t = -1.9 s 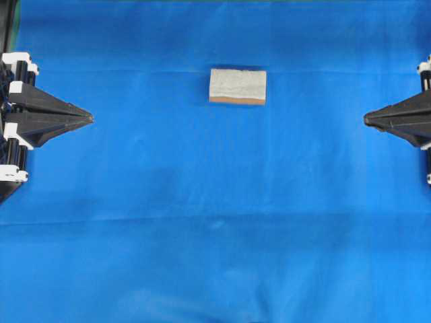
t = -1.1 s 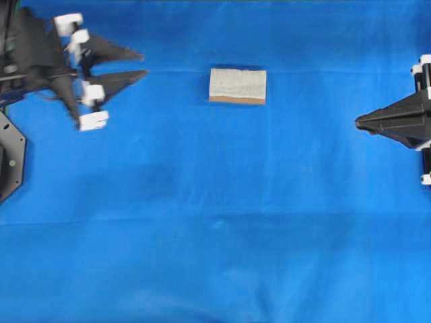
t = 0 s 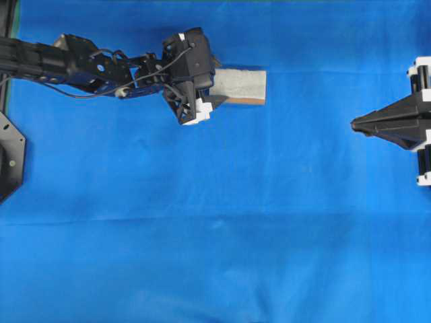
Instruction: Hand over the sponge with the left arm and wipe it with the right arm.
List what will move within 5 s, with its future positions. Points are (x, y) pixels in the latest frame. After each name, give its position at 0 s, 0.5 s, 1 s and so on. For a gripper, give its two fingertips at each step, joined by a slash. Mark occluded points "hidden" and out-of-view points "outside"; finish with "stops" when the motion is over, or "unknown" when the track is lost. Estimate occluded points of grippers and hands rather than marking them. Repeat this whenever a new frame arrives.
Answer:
grey and orange sponge: (238, 86) (238, 86) (235, 88) (230, 111) (226, 147) (226, 147) (226, 147) (224, 147) (222, 147) (228, 148) (234, 149)
robot's left gripper: (221, 61)/(230, 102) (221, 64)/(230, 103) (219, 71)/(224, 90) (216, 104)/(219, 127) (214, 136)/(215, 160) (214, 136)/(215, 160) (214, 136)/(215, 160) (214, 137)/(215, 160) (213, 137)/(215, 160) (214, 132)/(215, 167) (175, 121)/(174, 168)
robot's right gripper: (360, 133)/(359, 117) (358, 133)/(356, 118) (354, 135)/(352, 120) (351, 127)/(350, 112) (340, 128)/(340, 113) (307, 140)/(306, 116) (257, 169)/(256, 115) (238, 173)/(238, 123) (232, 168)/(233, 127) (238, 159)/(238, 136) (253, 163)/(253, 139)

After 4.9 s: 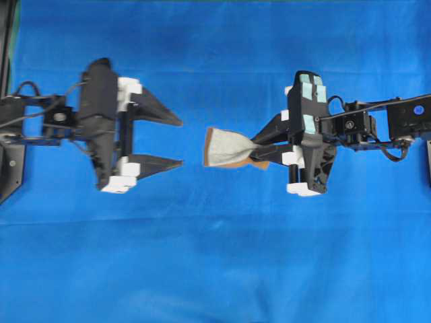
grey and orange sponge: (234, 149) (236, 153) (232, 164) (230, 162) (233, 117) (231, 149) (229, 173) (231, 156) (233, 140) (234, 141) (235, 153)
robot's left gripper: (184, 121)/(184, 168) (158, 121)/(155, 169) stops
robot's right gripper: (251, 161)/(250, 138) (252, 165)/(252, 142) (243, 175)/(243, 155) (242, 167)/(243, 148) (246, 124)/(250, 106) (243, 162)/(245, 143) (247, 203)/(248, 184) (250, 137)/(253, 119) (250, 121)/(254, 103) (248, 198)/(250, 179) (249, 176)/(251, 157)

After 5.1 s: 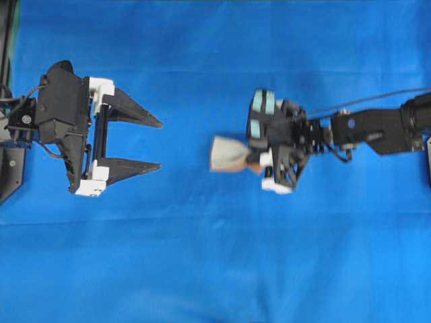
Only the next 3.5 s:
grey and orange sponge: (235, 155) (236, 134) stops
robot's left gripper: (161, 122)/(158, 170) (161, 122)/(158, 170) (161, 123)/(158, 171) (161, 123)/(158, 170) (161, 123)/(158, 171) (161, 123)/(158, 170) (144, 115)/(140, 165) (80, 105)/(72, 158)
robot's right gripper: (249, 162)/(251, 144) (250, 145)/(253, 127) (249, 146)/(252, 128) (245, 157)/(252, 118) (250, 147)/(257, 104) (253, 153)/(258, 105) (275, 149)/(280, 98) (361, 143)/(362, 87)

